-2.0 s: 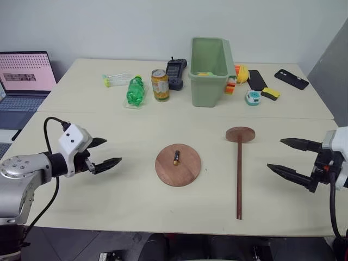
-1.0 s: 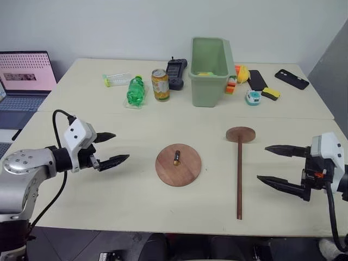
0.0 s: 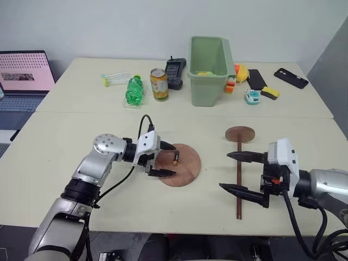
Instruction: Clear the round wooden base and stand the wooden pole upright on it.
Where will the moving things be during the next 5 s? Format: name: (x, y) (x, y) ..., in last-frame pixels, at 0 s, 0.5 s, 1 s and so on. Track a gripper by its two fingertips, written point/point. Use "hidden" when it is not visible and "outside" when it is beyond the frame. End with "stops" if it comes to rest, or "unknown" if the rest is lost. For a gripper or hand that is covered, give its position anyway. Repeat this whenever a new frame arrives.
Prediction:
black and gold battery: (177, 158) (177, 158) (162, 152) (125, 137) (89, 123) (83, 136) (82, 136) (85, 140) hidden hidden (70, 157)
left gripper: (176, 148)/(177, 172) (179, 148)/(179, 171) (167, 143)/(168, 161) (129, 132)/(133, 141) (90, 122)/(98, 121) (89, 135)/(96, 130) (73, 133)/(95, 132) (59, 116)/(86, 120) (146, 145)/(151, 172) (176, 145)/(174, 175) (183, 145)/(179, 175)
right gripper: (226, 155)/(219, 184) (223, 157)/(216, 186) (219, 154)/(212, 185) (209, 147)/(204, 178) (199, 140)/(196, 172) (188, 142)/(187, 173) (188, 132)/(185, 163) (203, 121)/(196, 150) (231, 145)/(220, 165) (245, 141)/(230, 151) (241, 140)/(229, 147)

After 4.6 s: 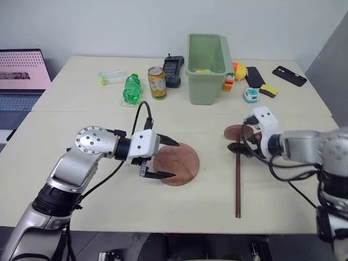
black and gold battery: (73, 150) (69, 158) (64, 166) (58, 180) (51, 195) (45, 209) (45, 223) (56, 242) (112, 247) (137, 245) (140, 239)
wooden pole with disc top: (238, 160) (239, 160) (239, 160) (215, 136) (176, 100) (166, 102) (163, 110) (162, 114) (163, 115) (164, 117) (162, 121)
left gripper: (180, 145)/(176, 175) (184, 145)/(180, 175) (187, 146)/(184, 176) (170, 148)/(169, 177) (142, 151)/(145, 179) (135, 151)/(139, 179) (135, 149)/(139, 177) (138, 149)/(141, 177) stops
right gripper: (243, 139)/(227, 146) (241, 141)/(229, 148) (240, 142)/(231, 149) (213, 126)/(206, 132) (169, 102)/(164, 108) (158, 109)/(154, 114) (157, 118)/(154, 122) (158, 121)/(155, 126) (159, 123)/(156, 128) (160, 126)/(157, 130) (161, 128)/(157, 134)

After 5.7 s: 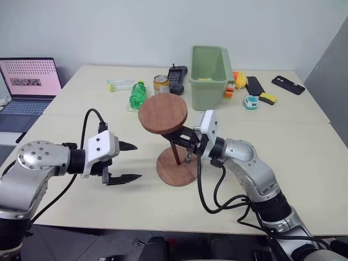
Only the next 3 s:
wooden pole with disc top: (165, 122) (168, 122) (176, 121) (177, 122) (173, 119) (170, 117) (170, 117)
left gripper: (138, 148)/(142, 175) (139, 148)/(143, 176) (141, 149)/(145, 176) (142, 148)/(147, 175) (144, 147)/(149, 174) (146, 146)/(151, 173) (147, 144)/(152, 171)
right gripper: (163, 127)/(160, 133) (166, 126)/(163, 133) (171, 123)/(167, 129) (171, 124)/(167, 130) (178, 142)/(173, 152) (183, 151)/(178, 165) (188, 149)/(183, 165)

